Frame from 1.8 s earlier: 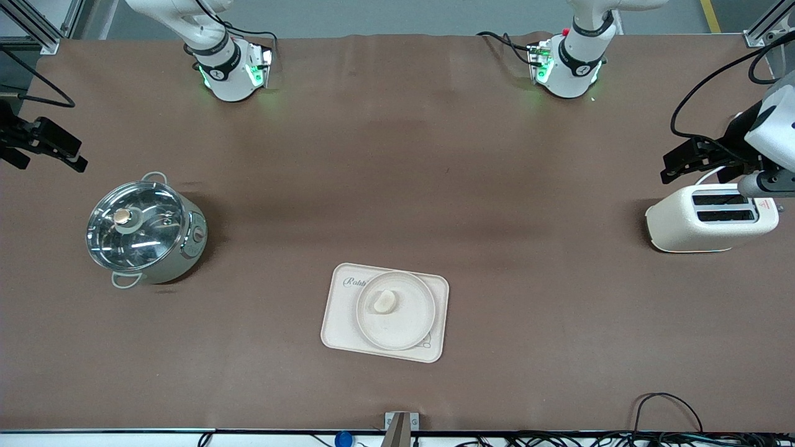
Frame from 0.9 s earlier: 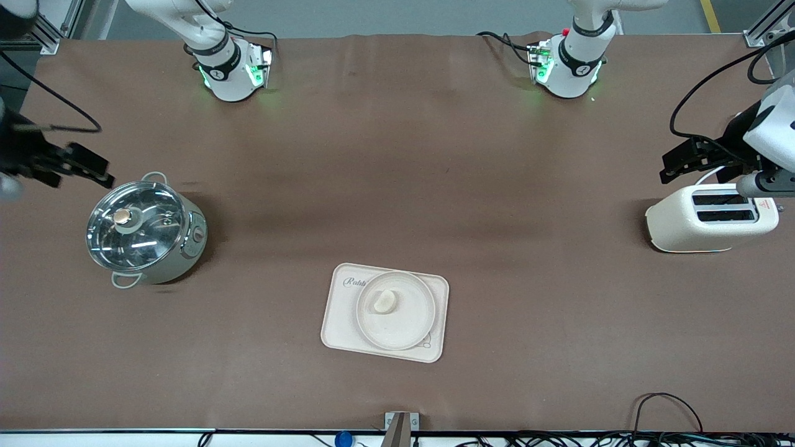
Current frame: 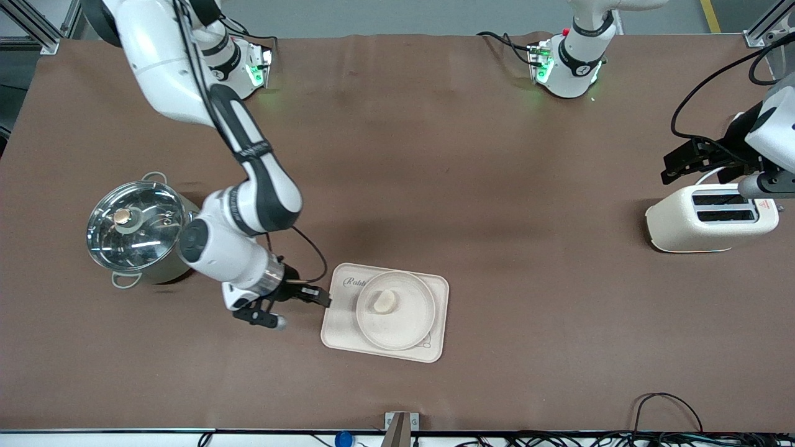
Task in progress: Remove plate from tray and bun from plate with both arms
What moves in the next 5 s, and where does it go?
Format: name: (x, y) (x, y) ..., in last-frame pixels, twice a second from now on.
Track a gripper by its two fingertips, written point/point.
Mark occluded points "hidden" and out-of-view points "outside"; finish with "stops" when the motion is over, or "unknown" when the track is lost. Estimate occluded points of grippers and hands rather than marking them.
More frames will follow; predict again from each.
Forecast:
round cream plate: (396, 310) (396, 310) (397, 312) (399, 310) (405, 273) (424, 216) (437, 199) stops
small white bun: (385, 300) (385, 300) (386, 302) (386, 301) (393, 265) (413, 210) (426, 195) (426, 195) (426, 195) (426, 195) hidden
robot's left gripper: (665, 181)/(717, 180) (665, 181)/(717, 180) (675, 183)/(726, 181) (664, 179)/(713, 178) (593, 168)/(637, 165) (517, 155)/(557, 147) (484, 162)/(519, 151) (461, 165)/(493, 153) (448, 188)/(479, 177) (429, 190)/(460, 180) (413, 214)/(441, 202)
robot's right gripper: (307, 299)/(326, 304) (337, 306)/(352, 309) (360, 304)/(371, 306) (358, 311)/(360, 311) (367, 271)/(368, 271) (393, 203)/(394, 203) (391, 197)/(406, 196) (329, 249)/(355, 250) (210, 277)/(243, 274) (91, 233)/(133, 230) (34, 162)/(83, 160)

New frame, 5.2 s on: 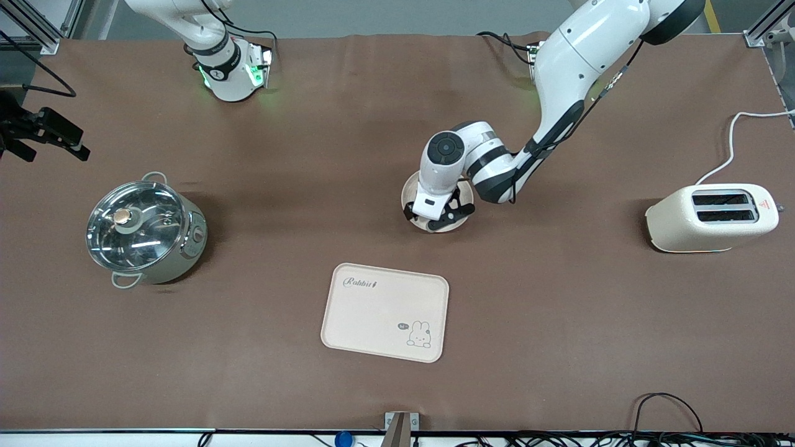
robot's left gripper: (415, 218)/(443, 205) (409, 210)/(436, 195) (412, 204)/(439, 191) (420, 202)/(434, 195) (426, 205)/(437, 199) (485, 247)/(497, 241) (541, 265)/(555, 260) (563, 273)/(577, 270) (555, 276)/(583, 269) (557, 274)/(593, 268) (580, 261)/(624, 255)
robot's right gripper: (35, 157)/(85, 156) (22, 163)/(74, 163) (22, 175)/(75, 175) (21, 175)/(74, 175) (22, 175)/(76, 174) (25, 174)/(78, 174) (29, 175)/(82, 174) stops

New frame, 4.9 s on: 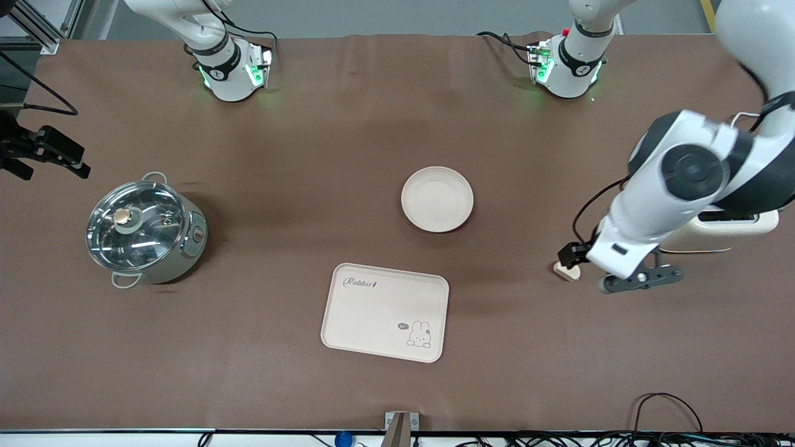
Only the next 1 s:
robot's left gripper: (571, 265)/(614, 258) (618, 228)/(668, 220) (682, 215)/(733, 206)

